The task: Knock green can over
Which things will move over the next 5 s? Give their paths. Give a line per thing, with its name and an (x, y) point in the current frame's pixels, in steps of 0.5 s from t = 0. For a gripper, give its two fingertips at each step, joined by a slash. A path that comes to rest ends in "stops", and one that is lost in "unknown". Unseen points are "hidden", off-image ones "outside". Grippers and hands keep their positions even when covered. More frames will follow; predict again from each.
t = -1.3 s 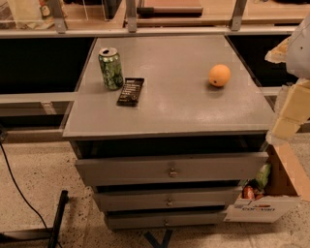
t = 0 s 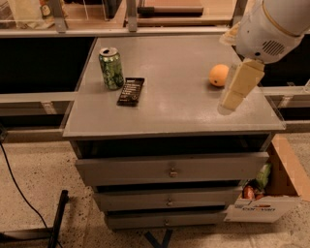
robot gripper: (223, 112)/(221, 40) (203, 108)/(201, 41) (186, 101)/(185, 39) (171, 91)/(169, 36) (155, 82)/(154, 32) (139, 84)/(144, 35) (133, 85)/(139, 36) (127, 86)/(137, 39) (118, 86)/(132, 44) (110, 86)/(125, 47) (103, 83)/(114, 52)

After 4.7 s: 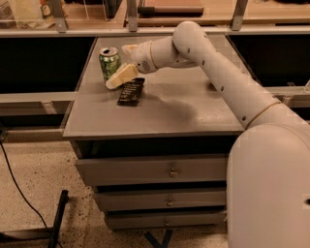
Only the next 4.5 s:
green can: (111, 69) (111, 68) (109, 64) (114, 62) (124, 59) (137, 63) (152, 71) (164, 80) (169, 89) (168, 89)
robot gripper: (108, 86)/(123, 48) (102, 81)/(113, 53) (100, 74)/(108, 55) (107, 71)/(113, 53) (117, 70)/(124, 52) (132, 76)/(136, 57) (148, 85)/(151, 65) (162, 93)/(165, 74) (167, 102)/(170, 83) (166, 102)/(169, 83)

